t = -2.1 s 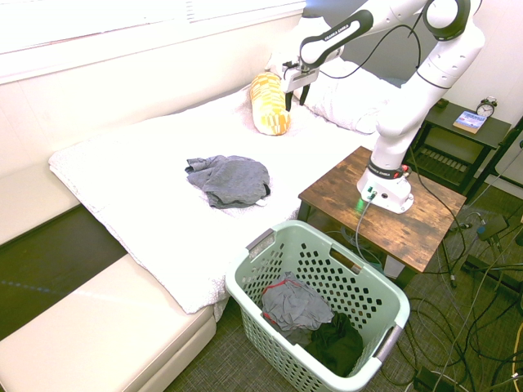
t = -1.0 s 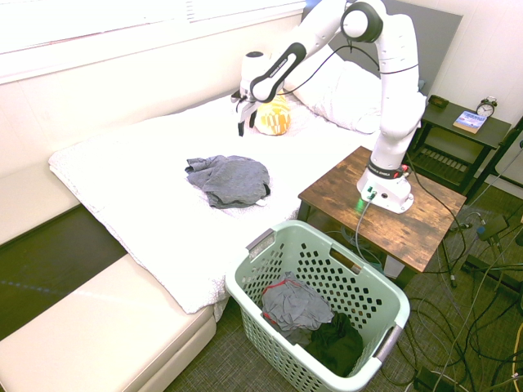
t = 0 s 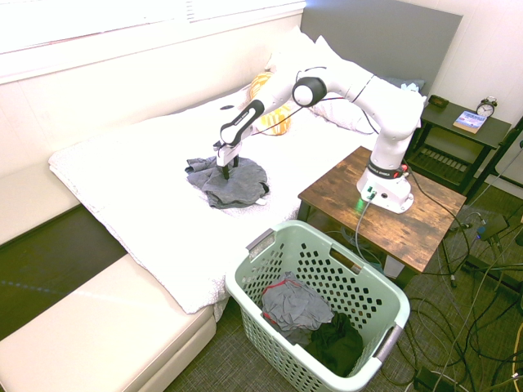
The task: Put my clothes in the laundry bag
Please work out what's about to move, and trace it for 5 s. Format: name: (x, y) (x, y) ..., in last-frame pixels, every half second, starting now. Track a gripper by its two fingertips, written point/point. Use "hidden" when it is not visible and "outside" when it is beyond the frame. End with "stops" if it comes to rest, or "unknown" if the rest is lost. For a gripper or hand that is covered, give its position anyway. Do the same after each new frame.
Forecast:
gray long-sleeve shirt: (230, 181) (229, 182) (228, 182) (227, 181) (225, 179) (222, 174) (222, 168) (249, 181) (312, 207) (346, 211) (330, 244)
robot gripper: (226, 179)/(235, 167) (225, 180)/(232, 168) (225, 176)/(229, 169) (222, 169)/(225, 164) (218, 162)/(220, 158) (214, 151)/(216, 147) (213, 140)/(215, 136) (246, 153)/(248, 149) (334, 177)/(336, 173) (373, 176)/(375, 172) (371, 182)/(375, 164)

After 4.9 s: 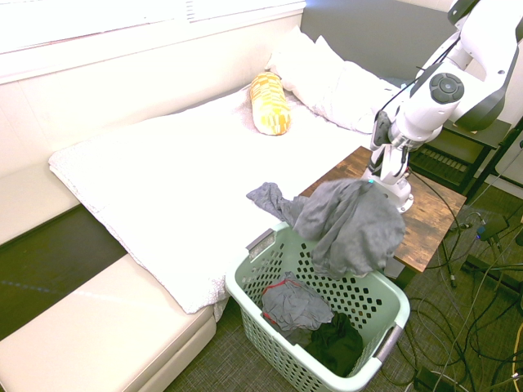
gray long-sleeve shirt: (342, 225) (298, 292) stops
robot gripper: (372, 182)/(376, 164) (369, 181)/(373, 163) (368, 166)/(373, 150) (349, 158)/(357, 142) (286, 164)/(297, 149) (267, 182)/(278, 167) (254, 201)/(265, 187) (249, 210)/(260, 195) (255, 202)/(267, 187) (258, 201)/(270, 187) (259, 201)/(267, 192)

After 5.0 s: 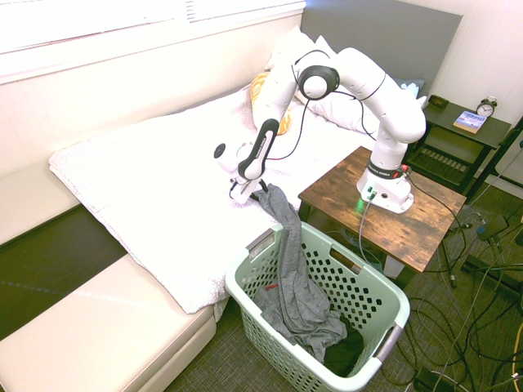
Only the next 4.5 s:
gray long-sleeve shirt: (298, 292) (298, 291) (298, 291) (299, 296) (299, 300) (300, 303) (300, 305) (300, 309) stops
robot gripper: (259, 201)/(267, 192) (261, 197)/(265, 193) (264, 194)/(268, 190) (278, 208)/(281, 204) (290, 221)/(292, 217) (295, 230)/(297, 222) (292, 231)/(296, 216) (274, 208)/(280, 194) (269, 175)/(279, 163) (281, 136)/(295, 129)

